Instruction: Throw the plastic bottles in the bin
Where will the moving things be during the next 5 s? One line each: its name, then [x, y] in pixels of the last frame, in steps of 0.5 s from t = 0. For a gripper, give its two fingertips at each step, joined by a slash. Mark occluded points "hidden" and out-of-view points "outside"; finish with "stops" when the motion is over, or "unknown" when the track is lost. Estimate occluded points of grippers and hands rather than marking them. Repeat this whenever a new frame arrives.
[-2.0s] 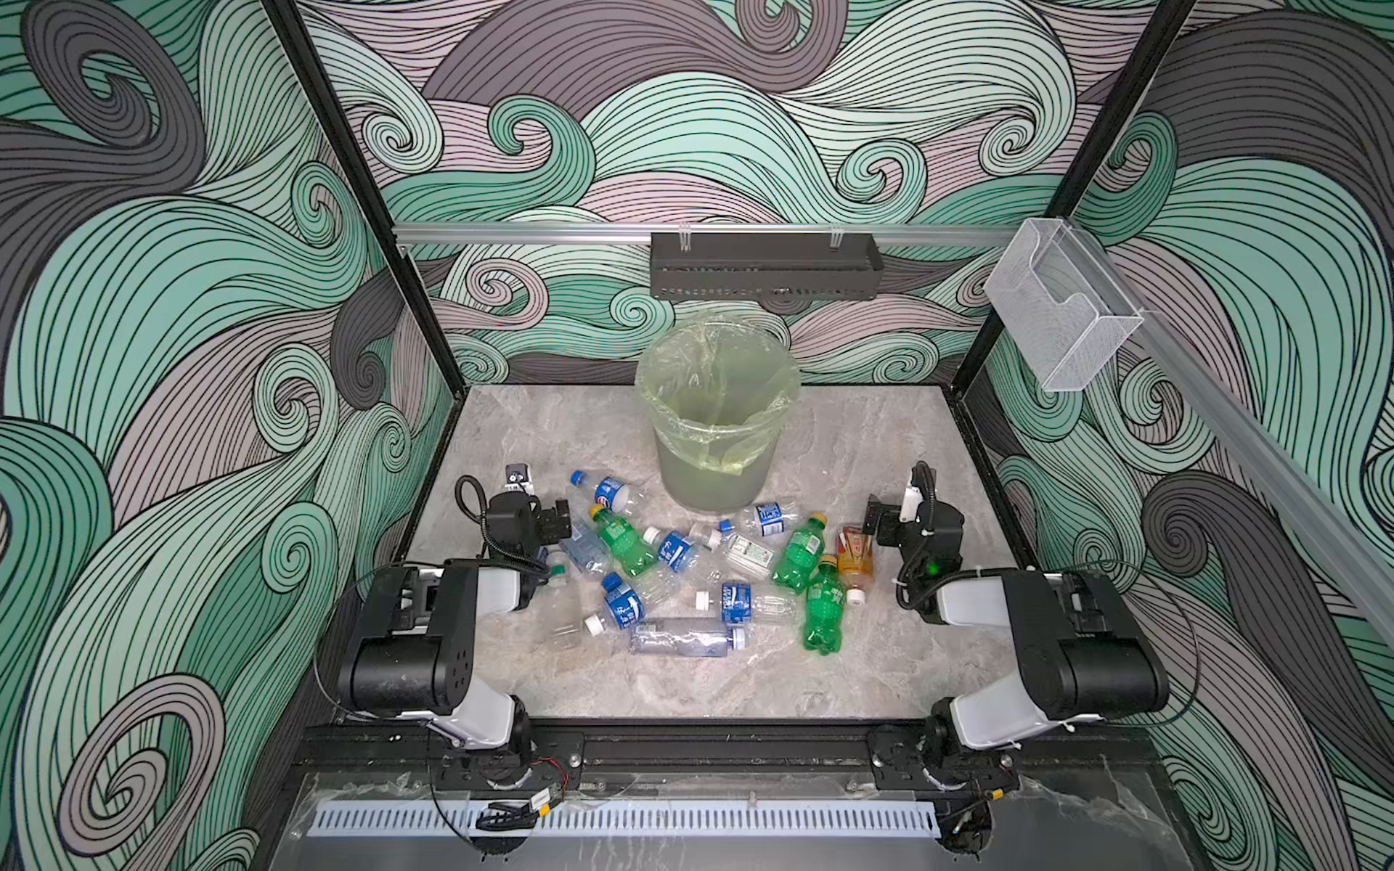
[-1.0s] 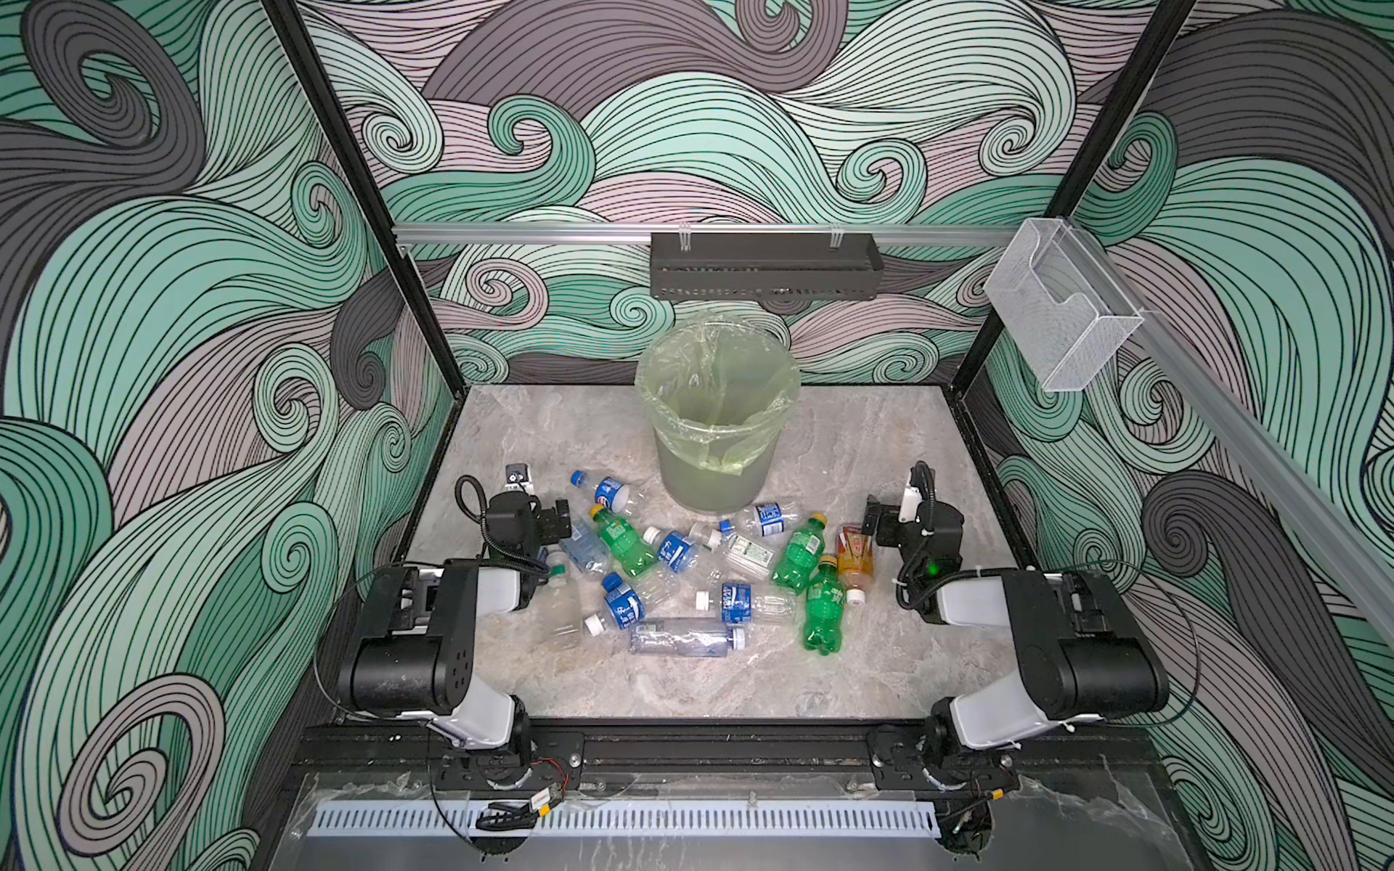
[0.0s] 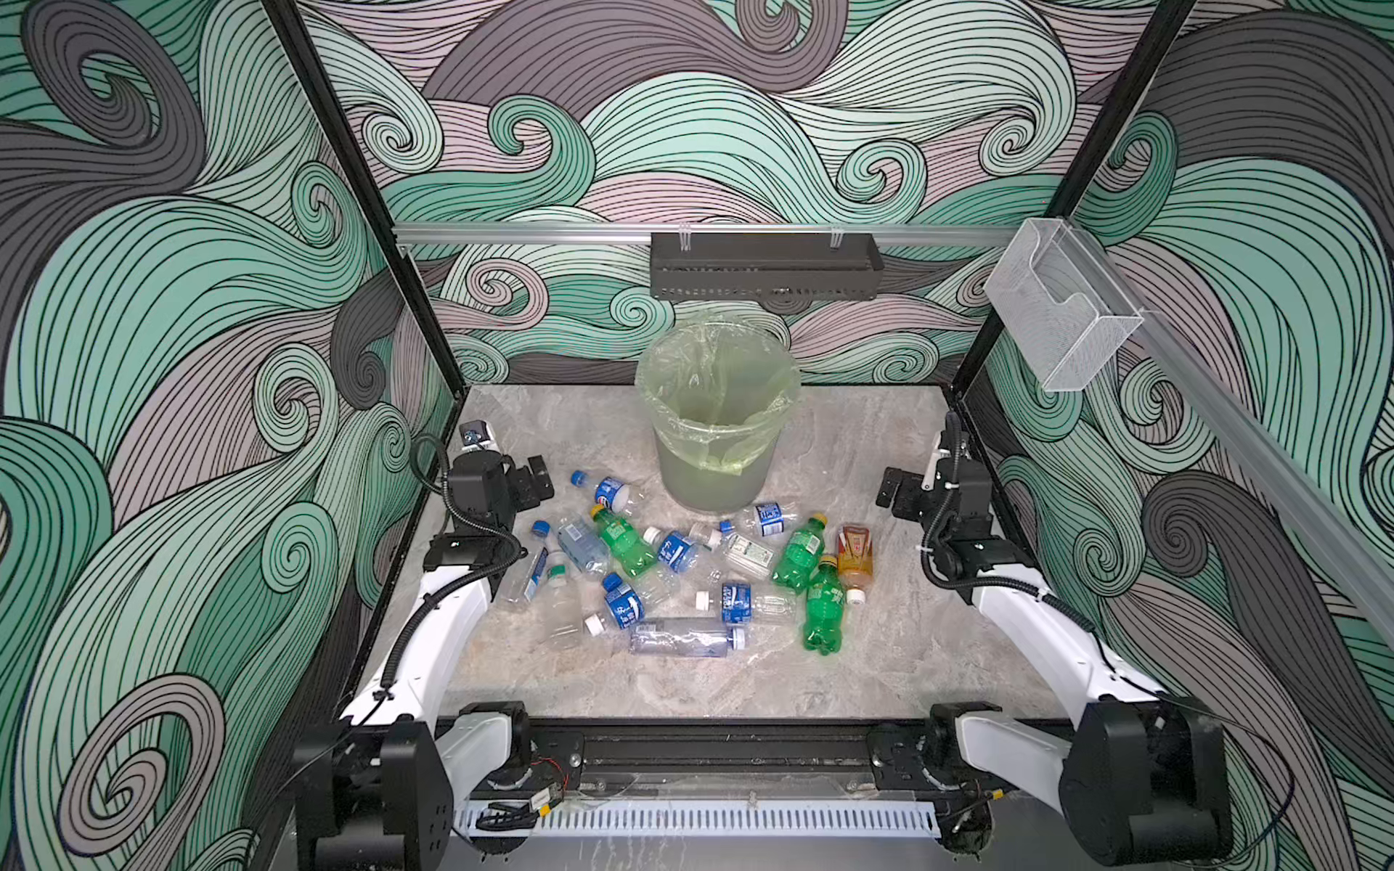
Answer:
amber tea bottle: [854, 560] [854, 560] [854, 560] [855, 560] [863, 558] [852, 475] [717, 409] hidden hidden hidden hidden
robot's left gripper: [480, 473]/[535, 459] [492, 506]/[548, 492] [505, 518]/[560, 506] [510, 528]/[564, 515] [510, 530]/[564, 517] [505, 536]/[558, 521] [502, 531]/[555, 513] [508, 553]/[557, 530] [500, 577]/[548, 552] [493, 578]/[538, 557] [506, 578]/[531, 565]
robot's right gripper: [887, 472]/[945, 485] [863, 541]/[916, 554] [840, 556]/[884, 569] [838, 550]/[875, 561] [847, 552]/[875, 559] [837, 460]/[862, 467] [745, 323]/[785, 329] [803, 426]/[850, 421] [827, 489]/[876, 495] stops

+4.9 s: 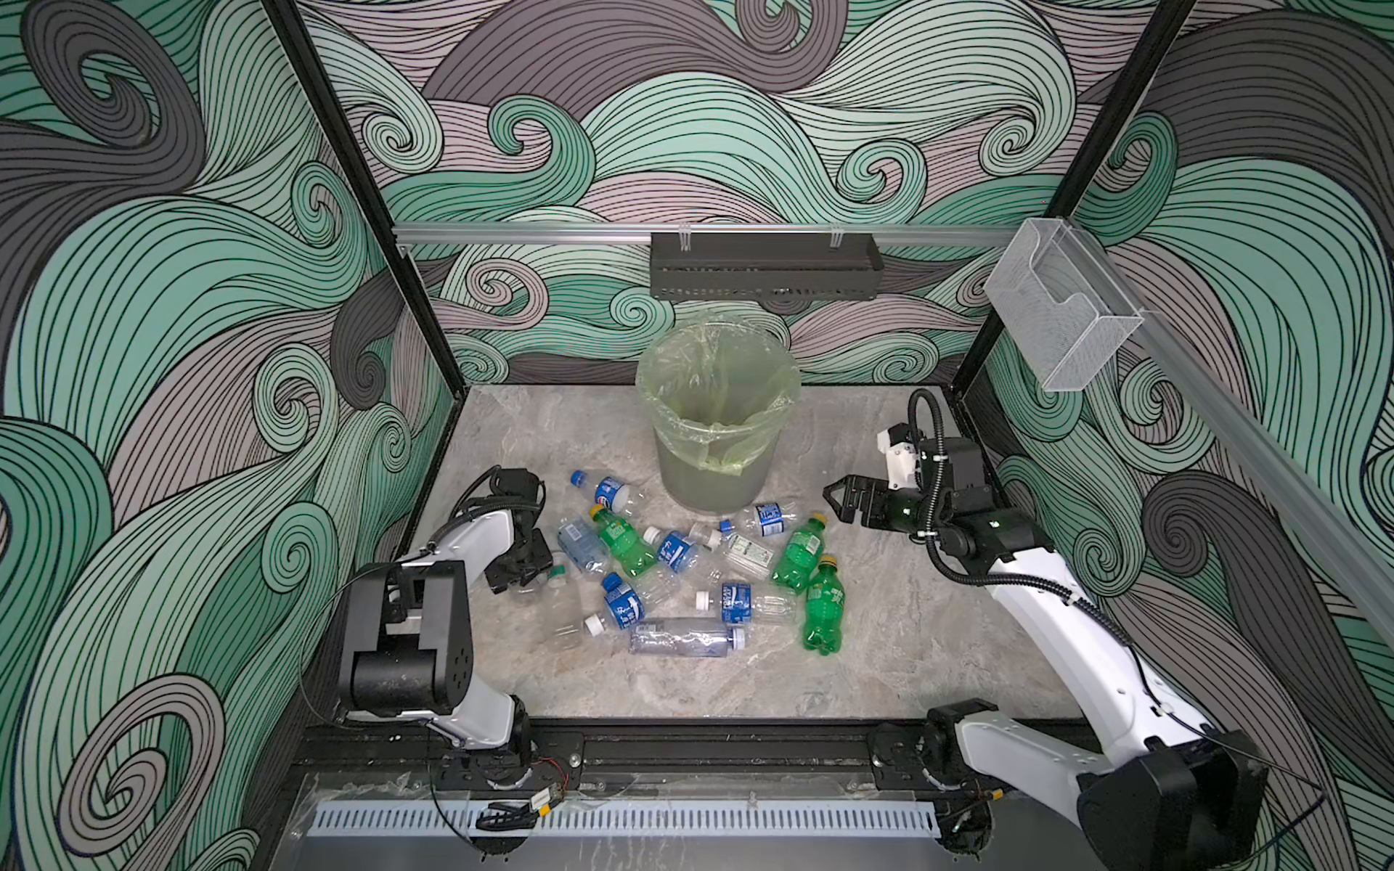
clear square bottle with blue cap: [525, 566] [517, 548] [585, 335] [702, 406] hidden hidden hidden hidden hidden hidden hidden
green soda bottle: [823, 608] [823, 608] [823, 608] [823, 608] [823, 608] [823, 608] [827, 608] [838, 588] [837, 517] [743, 364] hidden
robot's left gripper: [505, 579]/[533, 567] [502, 561]/[528, 547] [572, 359]/[600, 351] [644, 384]/[690, 379] [564, 467]/[620, 465] [526, 523]/[583, 512] [515, 536]/[573, 523] [519, 538]/[576, 526] [520, 542]/[577, 531] stops
robot's right gripper: [826, 492]/[871, 500] [827, 509]/[873, 518] [827, 518]/[873, 529] [832, 540]/[879, 551] [812, 567]/[856, 575] [810, 600]/[852, 610] [808, 609]/[845, 619] [824, 595]/[853, 601] [818, 529]/[845, 532] [745, 313]/[787, 318] [782, 402]/[830, 397]

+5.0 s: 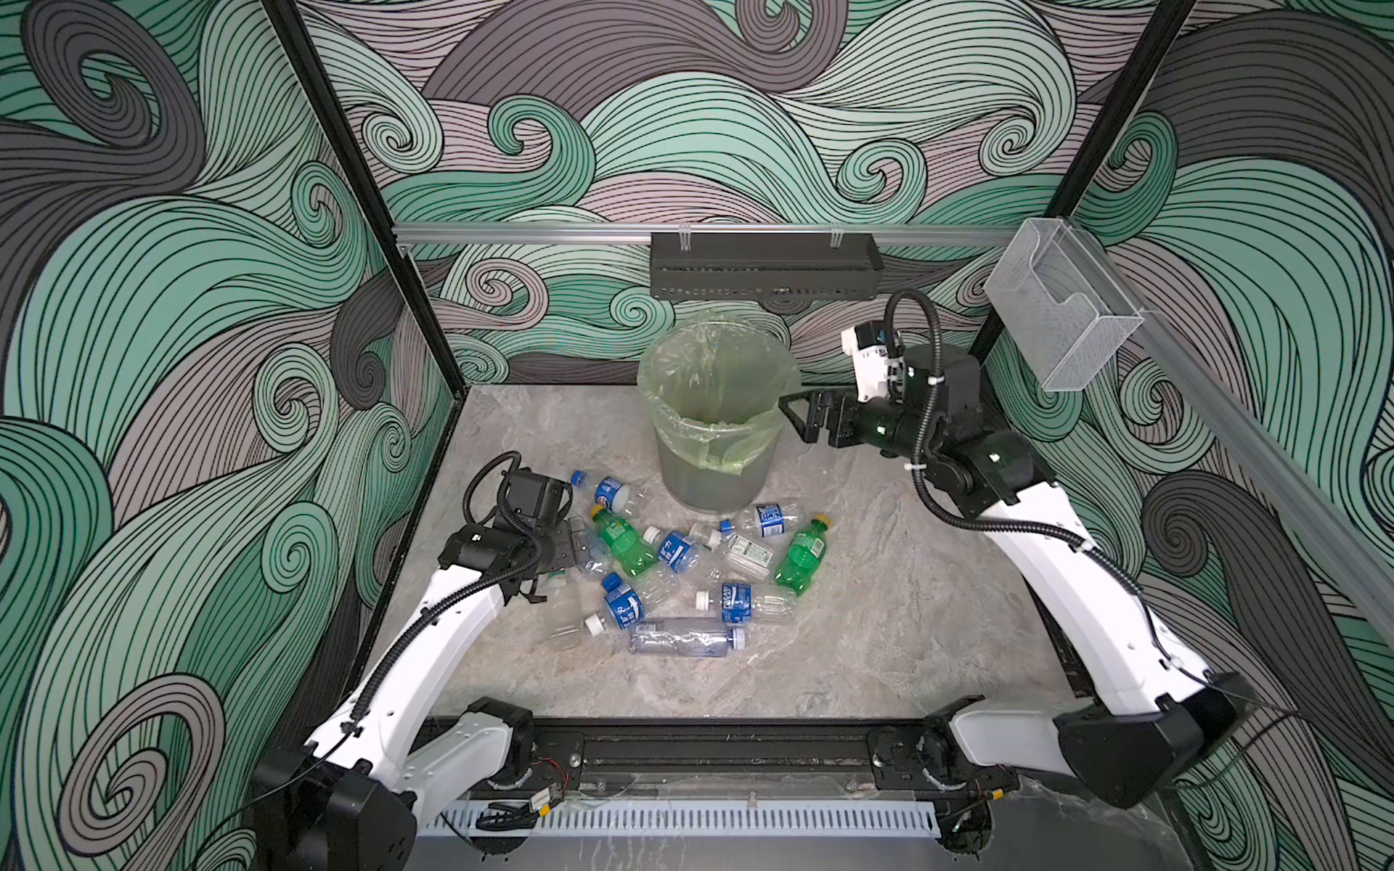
clear bottle with green neck band: [562, 610] [562, 610] [562, 610] [562, 608] [560, 563] [625, 390] hidden hidden hidden hidden hidden
green soda bottle: [804, 557] [804, 557] [804, 557] [804, 557] [804, 557] [804, 557] [802, 557] [799, 557] [804, 555] [816, 547] [825, 527]
robot's left gripper: [519, 553]/[576, 539] [525, 580]/[580, 563] [535, 610]/[581, 593] [547, 613]/[577, 601] [536, 588]/[565, 576] [597, 373]/[635, 365] [611, 399]/[657, 394] [546, 493]/[600, 488] [533, 514]/[588, 507] [528, 527]/[583, 519] [525, 530]/[580, 519]
robot's right gripper: [782, 402]/[830, 397] [804, 478]/[853, 475] [805, 476]/[855, 476] [807, 488]/[857, 489] [809, 501]/[860, 503] [812, 520]/[863, 525] [811, 534]/[862, 541] [797, 547]/[841, 557] [787, 554]/[825, 564] [798, 554]/[827, 561] [810, 538]/[838, 542]

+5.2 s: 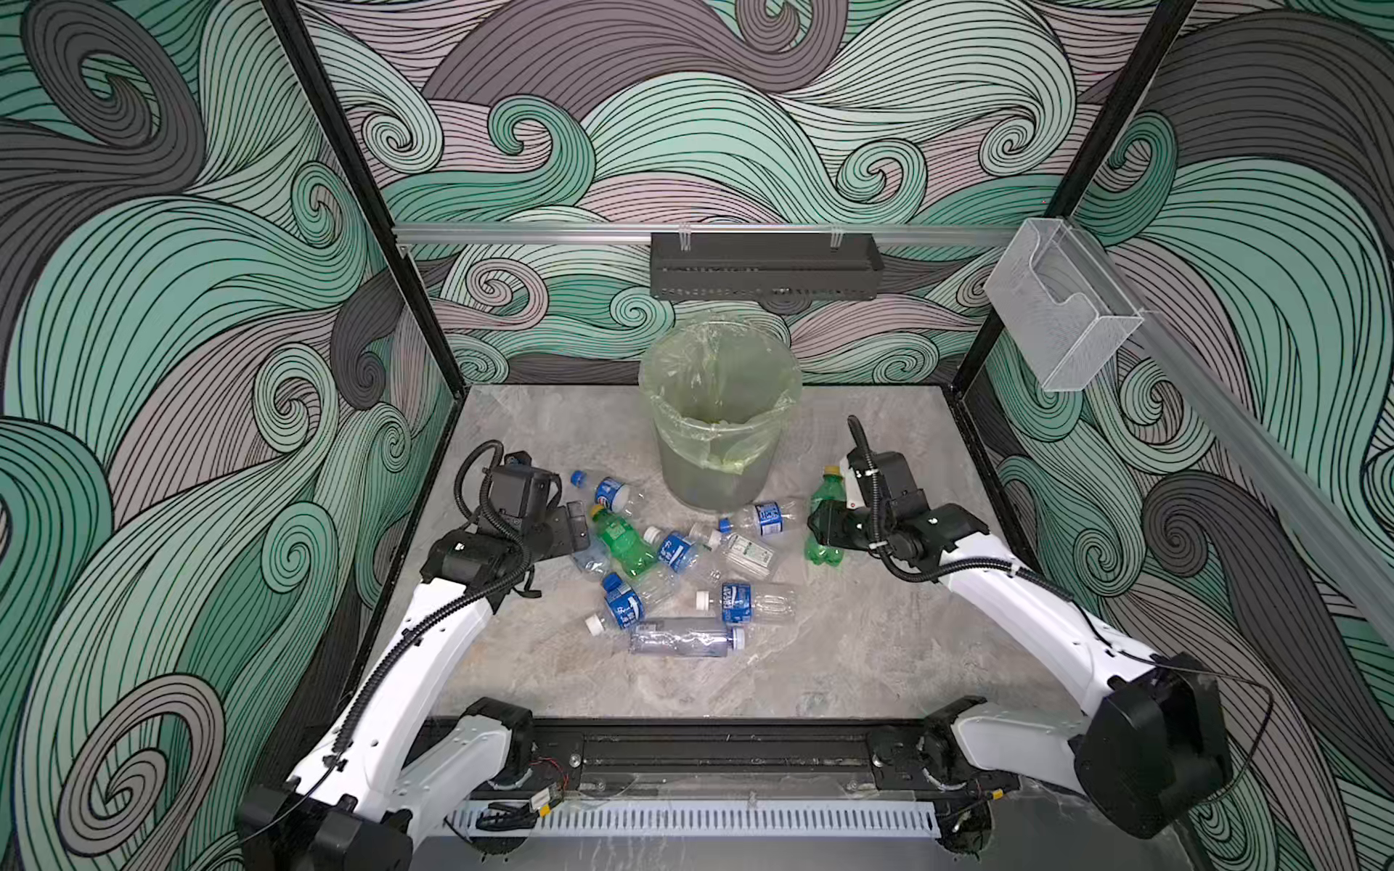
green soda bottle: [828, 516] [793, 381] [716, 402] [725, 415] stops
pale blue bottle with blue cap: [586, 549] [586, 549] [586, 549] [586, 549] [586, 549] [582, 553] [574, 557] [566, 537] [597, 451] [721, 373] [708, 416]
robot's left gripper: [524, 530]/[579, 518] [525, 531]/[579, 517] [529, 543]/[584, 529] [544, 548]/[596, 530] [552, 562]/[597, 541] [558, 562]/[595, 544] [560, 568]/[585, 556] [550, 557]/[576, 546] [571, 419]/[597, 412] [649, 354]/[693, 349] [569, 446]/[622, 446]
robot's right gripper: [810, 522]/[838, 526] [775, 388]/[800, 392] [750, 383]/[795, 386] [811, 473]/[858, 479] [815, 490]/[859, 501] [814, 489]/[857, 501] [811, 488]/[853, 501] [811, 491]/[853, 505] [810, 494]/[851, 508] [811, 502]/[852, 517] [778, 533]/[816, 533]

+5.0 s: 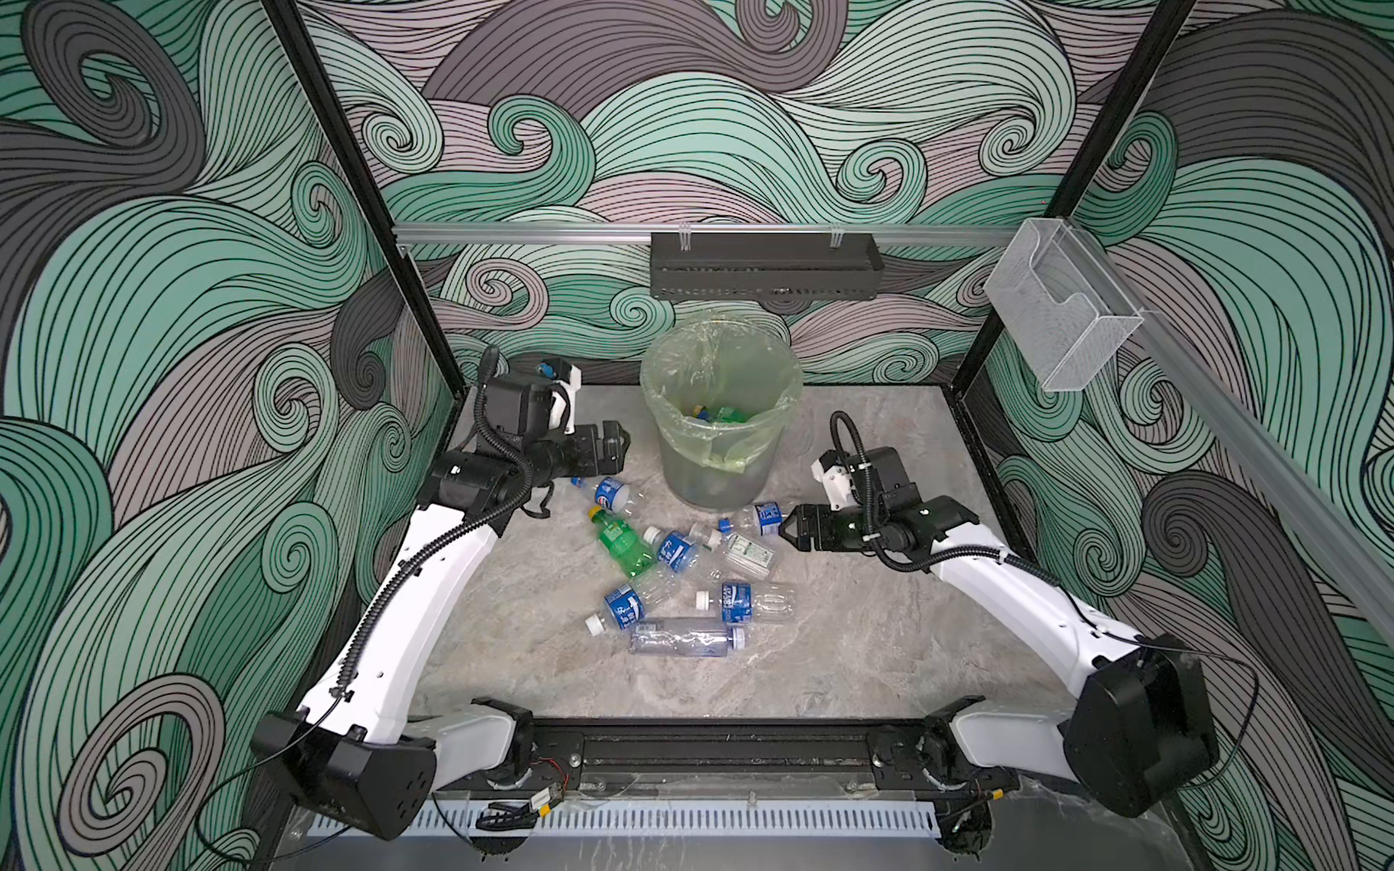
clear bottle with white label: [738, 551] [738, 551] [738, 549] [748, 547] [779, 533] [832, 516] [785, 331] [709, 383] stops
robot's left gripper: [573, 439]/[627, 439] [535, 531]/[591, 525] [526, 544]/[583, 534] [525, 545]/[582, 534] [528, 546]/[583, 533] [530, 546]/[584, 531] [537, 546]/[589, 529] [553, 553]/[604, 535] [569, 546]/[617, 526] [583, 545]/[626, 522] [589, 545]/[630, 523]
robot's right gripper: [780, 531]/[818, 532] [750, 551]/[784, 535] [738, 566]/[767, 549] [738, 567]/[762, 555] [769, 556]/[794, 547] [821, 549]/[847, 547] [769, 344]/[808, 337] [780, 409]/[829, 397] [820, 512]/[872, 505] stops

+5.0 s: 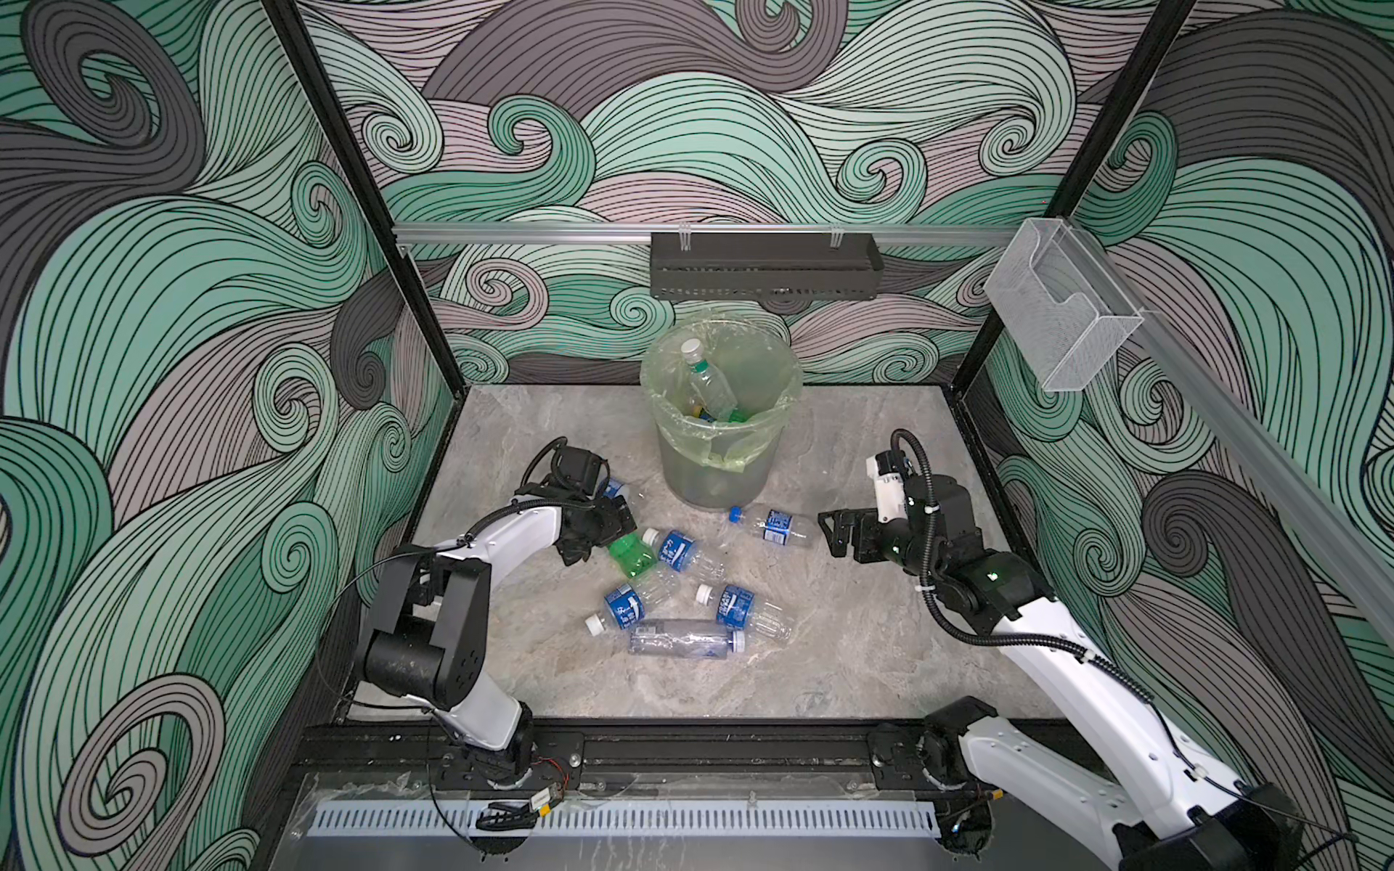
green soda bottle: [619, 542] [612, 547] [595, 548] [577, 549] [568, 529] [645, 346] [697, 403] hidden hidden hidden hidden
robot's left gripper: [589, 545]/[630, 523] [592, 549]/[626, 530] [590, 551]/[616, 538] [565, 546]/[593, 537] [556, 525]/[586, 520] [623, 333]/[665, 330] [608, 386]/[660, 382] [546, 505]/[602, 500] [522, 530]/[581, 522] [527, 535]/[585, 528] [528, 542]/[585, 534]
robot's right gripper: [820, 517]/[873, 513] [820, 518]/[872, 514] [818, 517]/[870, 514] [815, 519]/[867, 516] [811, 522]/[863, 519] [810, 523]/[861, 521] [809, 533]/[860, 529] [781, 524]/[819, 516] [767, 528]/[800, 520] [764, 545]/[795, 540] [762, 546]/[791, 542]

